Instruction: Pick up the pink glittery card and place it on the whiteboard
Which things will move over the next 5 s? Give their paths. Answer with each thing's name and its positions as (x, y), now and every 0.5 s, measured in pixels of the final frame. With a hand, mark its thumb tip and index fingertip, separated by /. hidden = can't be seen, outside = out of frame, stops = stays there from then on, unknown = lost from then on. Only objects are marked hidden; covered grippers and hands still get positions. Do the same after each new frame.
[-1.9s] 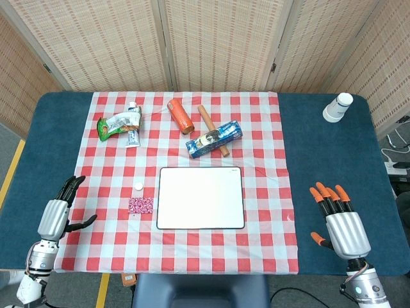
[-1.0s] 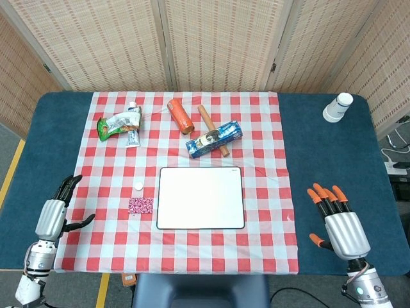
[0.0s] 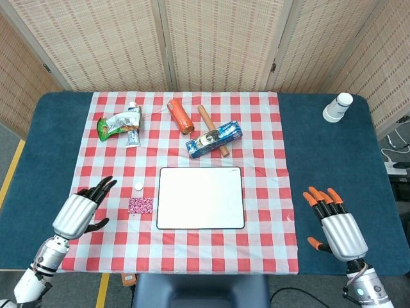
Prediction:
left robot hand: (108, 219)/(116, 181) (124, 221)/(133, 193) (139, 218)/(147, 196) (139, 219)/(145, 195) (140, 218)/(143, 193) (142, 218)/(145, 193) (142, 215)/(144, 191) (141, 216)/(143, 193) stops

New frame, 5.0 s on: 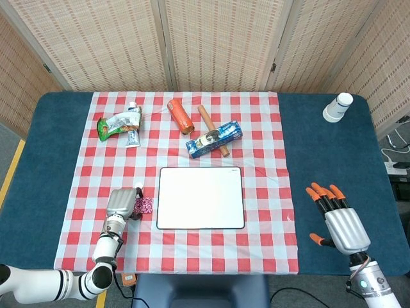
pink glittery card: (140, 205) (151, 203) (181, 202) (191, 198) stops
left robot hand: (140, 215)/(142, 196) (150, 212)/(152, 194) (181, 211)/(182, 193) (191, 207)/(193, 189) (182, 201)/(186, 173) (156, 193)/(158, 174) (143, 191)/(143, 176) (139, 191)/(139, 179) (140, 192)/(140, 180) (141, 192)/(141, 181) (147, 191)/(147, 180)

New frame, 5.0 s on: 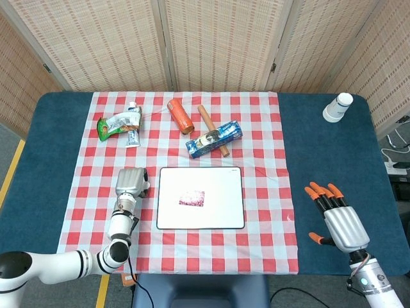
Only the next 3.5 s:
small white round magnet: (145, 185) (176, 193) (190, 196) (195, 196) stops
left robot hand: (147, 191)/(147, 180) (177, 199)/(179, 187) (191, 202)/(192, 191) (197, 203)/(198, 192) (193, 201)/(195, 187) (161, 193)/(158, 167) (119, 197)/(110, 163) (84, 210)/(69, 176)

